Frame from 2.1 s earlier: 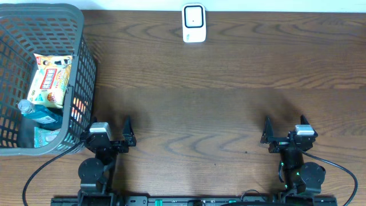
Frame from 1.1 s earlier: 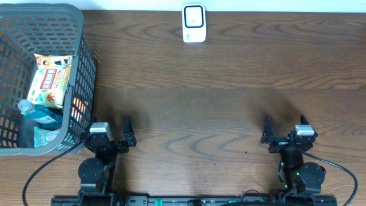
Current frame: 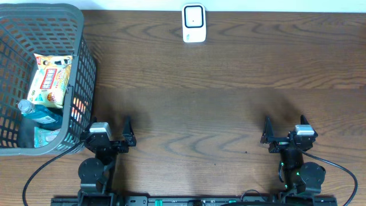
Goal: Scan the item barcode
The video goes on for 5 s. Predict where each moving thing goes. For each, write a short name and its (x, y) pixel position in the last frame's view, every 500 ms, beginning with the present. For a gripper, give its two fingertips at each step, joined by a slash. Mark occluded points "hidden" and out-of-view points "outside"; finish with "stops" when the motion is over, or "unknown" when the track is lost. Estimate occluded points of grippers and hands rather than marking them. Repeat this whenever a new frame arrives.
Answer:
blue mouthwash bottle: (41, 114) (41, 114) (41, 114) (41, 114) (41, 114) hidden (41, 114) (41, 115) (42, 116) (73, 104) (112, 90)
robot's left gripper: (99, 118)/(128, 117) (99, 118)/(128, 117) (99, 118)/(128, 117) (99, 118)/(128, 117) (105, 114)/(134, 117) (71, 65)/(111, 61) (10, 99)/(31, 66) (25, 124)/(37, 95) (36, 117)/(40, 107) (31, 111)/(35, 103) (20, 67)/(22, 56)

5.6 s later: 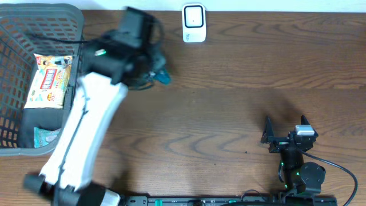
blue mouthwash bottle: (158, 72) (176, 94) stops
yellow snack bag: (50, 81) (50, 81) (50, 81) (50, 81) (50, 81) (50, 81) (50, 80) (50, 80) (51, 78) (30, 71) (73, 51)
robot's left gripper: (151, 71)/(158, 65) (173, 93)/(177, 86) (170, 101)/(179, 77) (107, 52)/(126, 21) (10, 105)/(17, 69) (36, 117)/(44, 91) (52, 109)/(56, 84) (53, 106)/(60, 82) (54, 95)/(56, 90) (45, 100)/(45, 98) (34, 70)/(34, 68)

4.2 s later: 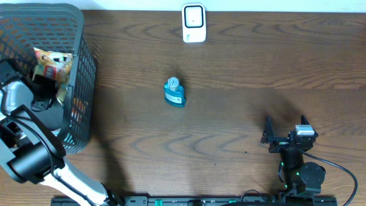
yellow snack bag: (51, 76) (16, 68) (110, 40) (237, 63) (220, 88) (215, 93) stops
robot's left gripper: (58, 94)/(58, 93) (21, 86)/(22, 84) (104, 59)/(105, 59) (218, 77)/(219, 77) (216, 104)/(217, 103) (211, 115)/(230, 101) (204, 85)/(236, 80) (29, 73)/(51, 38) (39, 124)/(39, 93) (66, 132)/(68, 107) (80, 127)/(84, 102)

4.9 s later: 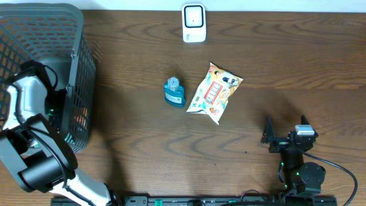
small orange tissue pack: (78, 117) hidden hidden (104, 88) hidden hidden hidden (186, 132) stops
robot's left gripper: (77, 128)/(80, 103) (83, 123)/(86, 108) (50, 104)/(51, 85) (103, 97)/(114, 84) (172, 124)/(189, 121) (181, 131)/(204, 132) (166, 98)/(200, 101) (24, 93)/(51, 60) (23, 134)/(35, 105) (47, 145)/(57, 121) (55, 145)/(58, 136)

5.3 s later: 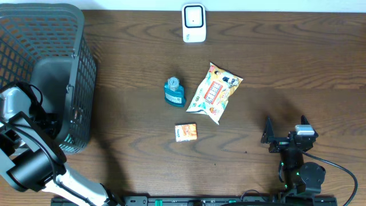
light teal wipes packet: (53, 137) (54, 137) (54, 137) (54, 137) (45, 127) (40, 110) (99, 98) (147, 117) (157, 123) stops
robot's left gripper: (56, 145)/(58, 140) (6, 111)/(7, 98) (28, 135)/(33, 106) (52, 151)/(59, 127) (57, 146)/(59, 141) (15, 103)/(15, 99) (97, 85)/(99, 82) (147, 117)/(150, 116) (147, 129)/(167, 116) (136, 100)/(164, 86) (17, 81)/(40, 47)

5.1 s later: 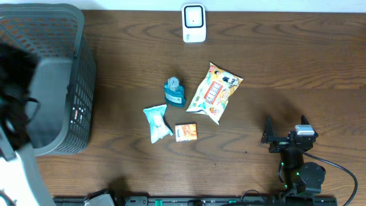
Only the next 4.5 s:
small dark green box with white ring: (77, 114) (77, 114) hidden hidden hidden hidden hidden (209, 134) stops
robot's left gripper: (2, 89)/(19, 52) (51, 118)/(58, 91) (69, 127)/(74, 102) (77, 121)/(79, 108) (47, 111)/(48, 94) (64, 86)/(68, 69) (186, 99)/(202, 93) (202, 130)/(218, 126) (193, 125)/(221, 121) (74, 67)/(108, 46)

